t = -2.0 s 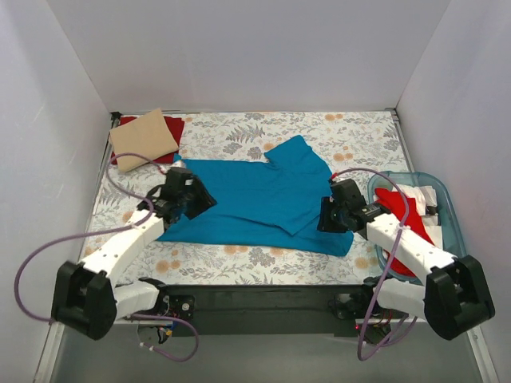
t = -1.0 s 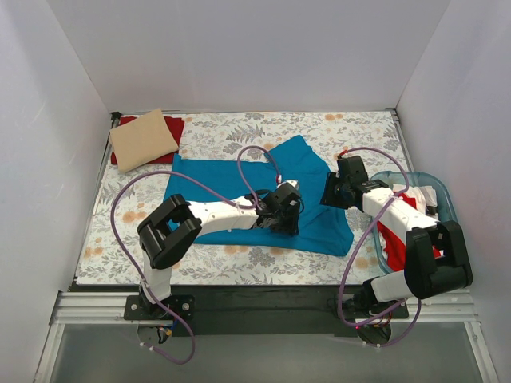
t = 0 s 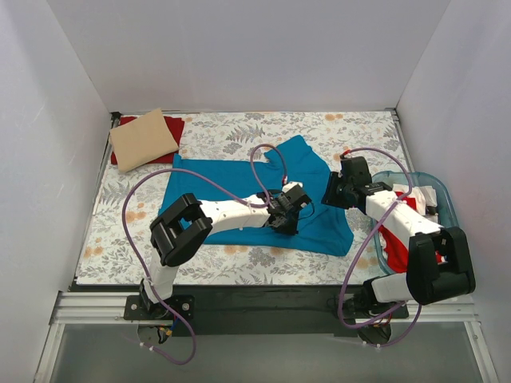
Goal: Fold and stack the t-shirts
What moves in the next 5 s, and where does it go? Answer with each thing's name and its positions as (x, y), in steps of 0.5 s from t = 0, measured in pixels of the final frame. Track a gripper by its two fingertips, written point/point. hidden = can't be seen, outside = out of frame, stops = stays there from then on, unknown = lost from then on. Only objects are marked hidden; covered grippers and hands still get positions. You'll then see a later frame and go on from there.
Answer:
robot's left gripper: (289, 232)/(292, 233) (289, 229)/(291, 229) (281, 213)/(283, 213) (277, 203)/(279, 203) (271, 206)/(274, 205) (231, 170)/(239, 166) (208, 167)/(215, 164) (214, 174)/(221, 171) (212, 157)/(220, 153) (190, 153)/(196, 150) (186, 156)/(192, 153)
robot's right gripper: (323, 201)/(330, 202) (324, 200)/(331, 201) (325, 199)/(332, 200) (325, 199)/(332, 201) (323, 203)/(330, 204) (316, 168)/(328, 170) (310, 169)/(320, 171) (320, 173)/(329, 176) (327, 175)/(337, 178) (327, 173)/(337, 177) (327, 166)/(337, 169)

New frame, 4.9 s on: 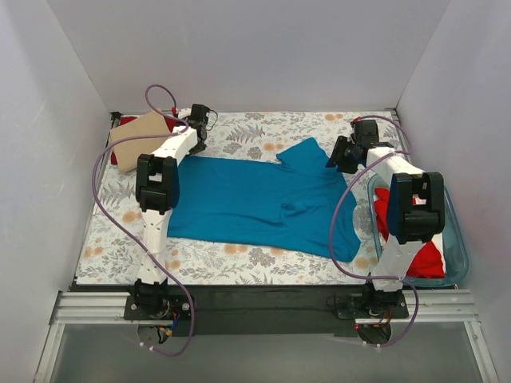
robot's left gripper: (187, 155)/(193, 153) (184, 157)/(191, 155) (182, 158)/(189, 156) (185, 158)/(188, 157) (186, 159)/(187, 159) (188, 157)/(189, 156) (189, 156)/(190, 155) (188, 153)/(189, 152) (183, 152)/(184, 151) (177, 158)/(179, 157) (172, 164)/(173, 163)
robot's right gripper: (327, 166)/(337, 169) (327, 166)/(336, 169) (326, 166)/(336, 169) (326, 166)/(336, 169) (327, 160)/(337, 163) (335, 167)/(342, 169) (337, 167)/(340, 168) (338, 167)/(338, 167) (342, 160)/(342, 160) (345, 165)/(345, 165) (346, 175)/(346, 175)

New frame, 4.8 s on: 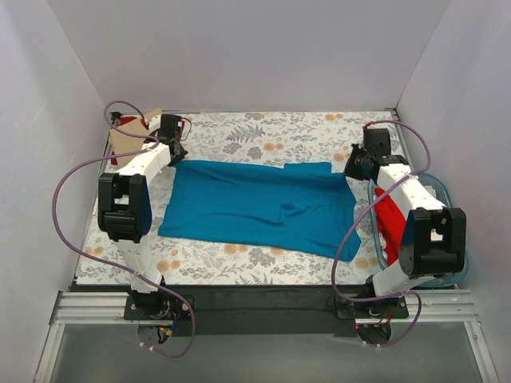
robot's left gripper: (174, 160)/(176, 159) (171, 165)/(173, 164) (172, 172)/(173, 171) (171, 175)/(172, 174) (170, 185)/(171, 183) (169, 194)/(170, 193) (167, 192)/(172, 185) (235, 172)/(243, 167) (278, 179)/(286, 177) (283, 182)/(291, 181) (282, 182)/(288, 182)
robot's right gripper: (345, 173)/(345, 173) (346, 179)/(346, 179) (345, 188)/(345, 188) (345, 196)/(345, 196) (344, 201)/(344, 201) (341, 217)/(341, 217) (334, 205)/(343, 208) (328, 179)/(337, 182) (326, 183)/(335, 185) (327, 184)/(329, 184) (327, 184)/(327, 184)

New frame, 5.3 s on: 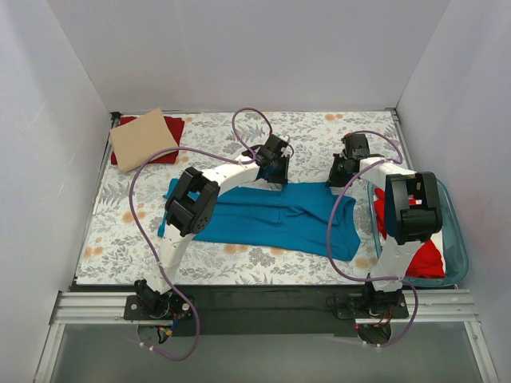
robot's left gripper: (282, 183)/(287, 183) (283, 183)/(285, 183) (279, 186)/(280, 186) (272, 189)/(273, 189) (276, 201)/(278, 201) (270, 217)/(272, 217) (270, 219)/(271, 219) (267, 223)/(269, 223) (267, 224)/(269, 224) (255, 209)/(264, 209) (221, 226)/(226, 225)
robot's right gripper: (327, 184)/(327, 184) (327, 181)/(327, 181) (326, 174)/(326, 174) (325, 190)/(325, 190) (327, 203)/(327, 203) (323, 223)/(323, 223) (318, 230)/(318, 230) (317, 232)/(317, 232) (319, 241)/(320, 241) (317, 222)/(328, 223) (313, 226)/(324, 228)

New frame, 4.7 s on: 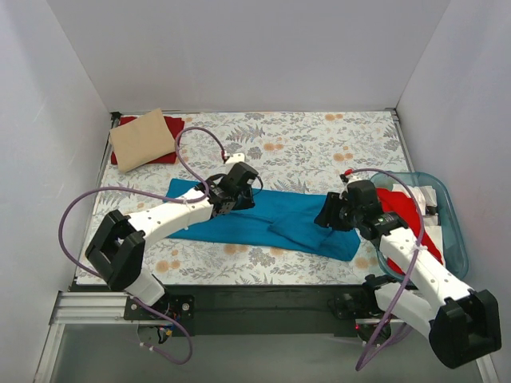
teal t-shirt: (261, 219) (258, 215) (259, 216) (263, 221) (263, 221) (263, 220) (263, 220) (258, 206) (256, 200) stops
robot's left gripper: (244, 201)/(251, 201) (222, 226)/(226, 225) (241, 238)/(245, 237) (273, 213)/(281, 210) (260, 154)/(271, 154) (255, 151)/(266, 153) (262, 145)/(270, 146) (250, 139)/(252, 139) (220, 135)/(229, 131) (212, 151)/(218, 147) (224, 234)/(227, 233)
robot's right gripper: (315, 220)/(325, 222) (311, 222)/(321, 224) (291, 175)/(304, 174) (281, 150)/(299, 147) (298, 162)/(316, 162) (304, 167)/(319, 168) (297, 157)/(312, 158) (297, 147)/(317, 149) (300, 159)/(321, 161) (293, 197)/(312, 197) (284, 254)/(296, 251)

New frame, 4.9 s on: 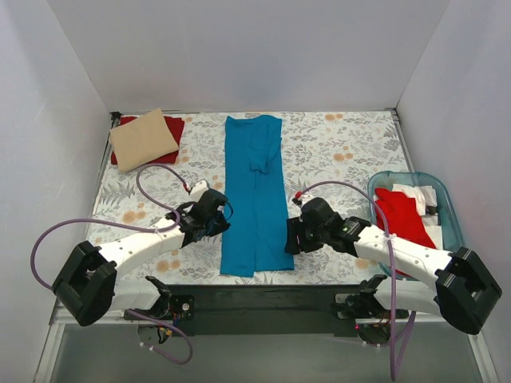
robot's left gripper: (224, 224)/(227, 223) (234, 248)/(235, 247) (251, 257)/(252, 257) (251, 248)/(253, 247) (222, 262)/(224, 261) (215, 266)/(223, 263) (218, 268)/(225, 265) (225, 267)/(228, 266) (227, 269)/(228, 268) (231, 267)/(233, 266) (234, 226)/(236, 225)
robot's right gripper: (285, 249)/(298, 245) (287, 266)/(296, 263) (281, 269)/(293, 264) (289, 265)/(294, 263) (287, 267)/(287, 267) (287, 265)/(298, 261) (293, 265)/(304, 263) (286, 266)/(295, 265) (287, 267)/(287, 267) (293, 274)/(293, 274) (282, 232)/(282, 232)

